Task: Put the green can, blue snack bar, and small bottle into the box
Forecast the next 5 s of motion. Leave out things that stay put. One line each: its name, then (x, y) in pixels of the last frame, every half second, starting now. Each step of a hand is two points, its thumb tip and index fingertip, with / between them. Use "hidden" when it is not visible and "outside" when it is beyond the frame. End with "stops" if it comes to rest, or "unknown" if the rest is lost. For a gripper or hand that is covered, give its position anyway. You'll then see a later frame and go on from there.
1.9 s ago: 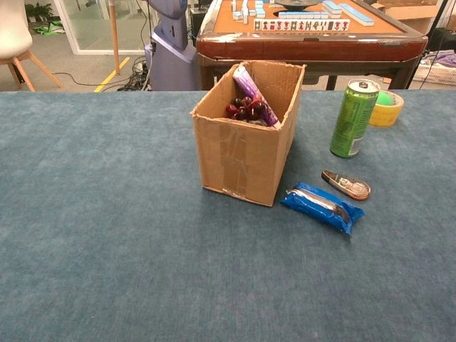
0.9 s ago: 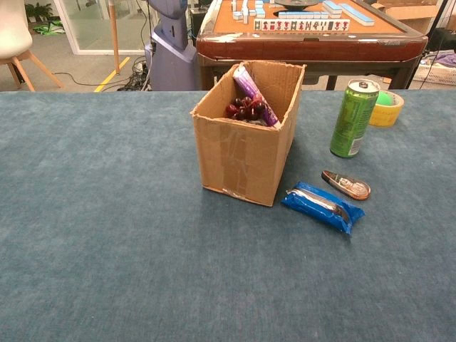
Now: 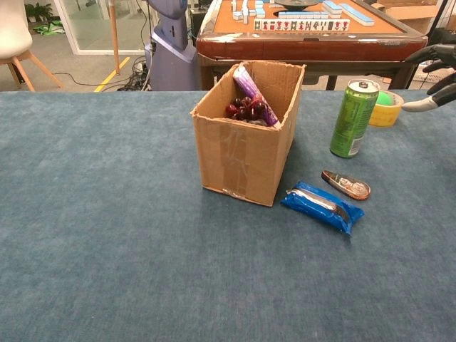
green can: (353, 118) (353, 118) (353, 118) (355, 116) (358, 98) (348, 50) (316, 14) (285, 41) (275, 118) (271, 131) (270, 134)
five-fingered robot hand: (403, 107)/(405, 61) (370, 117)/(368, 74) (350, 120)/(349, 80) (349, 116)/(352, 80) (352, 98)/(359, 60) (342, 52)/(348, 13) (313, 9)/(317, 0) (276, 48)/(284, 1) (274, 66)/(261, 5) (322, 74)/(300, 17) (370, 127)/(335, 83)

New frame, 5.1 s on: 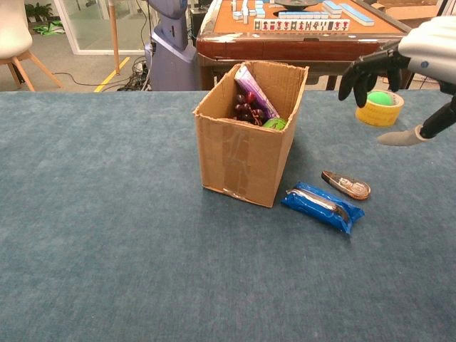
blue snack bar: (322, 207) (322, 207) (322, 207) (322, 207) (322, 207) (322, 207) (333, 217) (361, 242) (366, 247) stops
five-fingered robot hand: (379, 140)/(341, 98) (383, 156)/(357, 156) (362, 155)/(341, 170) (333, 166)/(313, 175) (323, 173)/(296, 175) (319, 178)/(292, 181) (333, 182)/(312, 191) (370, 186)/(361, 206) (390, 168)/(390, 189) (404, 208)/(356, 183) (404, 243)/(340, 206)

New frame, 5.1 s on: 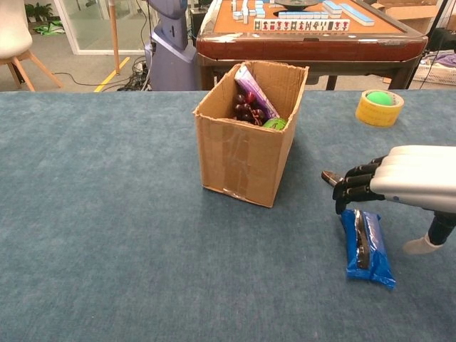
blue snack bar: (366, 247) (366, 247) (373, 249) (370, 204) (333, 104) (293, 89) (264, 110) stops
five-fingered robot hand: (404, 249)/(339, 212) (393, 256)/(329, 222) (388, 258)/(342, 232) (381, 219)/(353, 192) (339, 120)/(322, 87) (304, 91)/(284, 50) (293, 88)/(260, 32) (343, 103)/(309, 49) (408, 127)/(382, 106) (427, 135)/(412, 155) (410, 152)/(395, 167)

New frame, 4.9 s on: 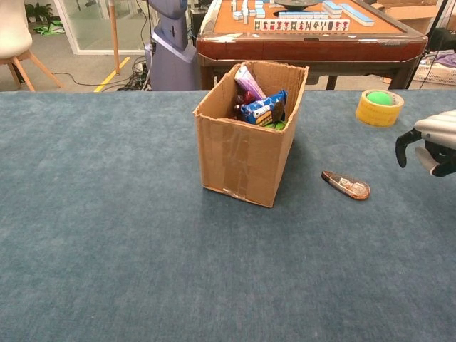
small clear and orange correction tape dispenser: (347, 185) (347, 185) (346, 186) (341, 193) (335, 200) (329, 203) (326, 204) stops
five-fingered robot hand: (417, 150)/(403, 166) (392, 160)/(373, 170) (380, 168)/(358, 178) (374, 177)/(351, 187) (373, 189)/(348, 200) (372, 198)/(346, 210) (372, 187)/(346, 204) (376, 193)/(352, 186) (362, 202)/(333, 182) (350, 207)/(316, 187) (341, 206)/(312, 193)

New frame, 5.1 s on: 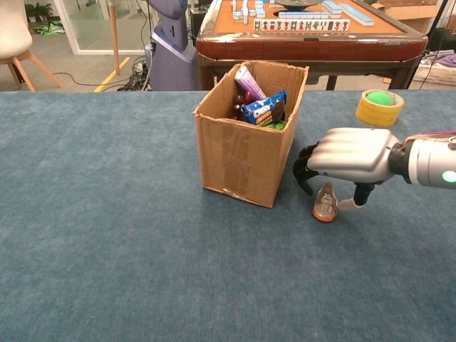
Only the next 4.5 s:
small clear and orange correction tape dispenser: (325, 204) (325, 204) (325, 204) (327, 204) (334, 192) (327, 149) (311, 92) (287, 93) (288, 112) (288, 111)
five-fingered robot hand: (338, 206)/(311, 194) (343, 209)/(307, 193) (340, 212)/(305, 198) (340, 211)/(311, 201) (346, 200)/(321, 189) (339, 158)/(314, 144) (321, 102)/(298, 86) (293, 90)/(262, 51) (339, 81)/(310, 10) (414, 71)/(406, 0)

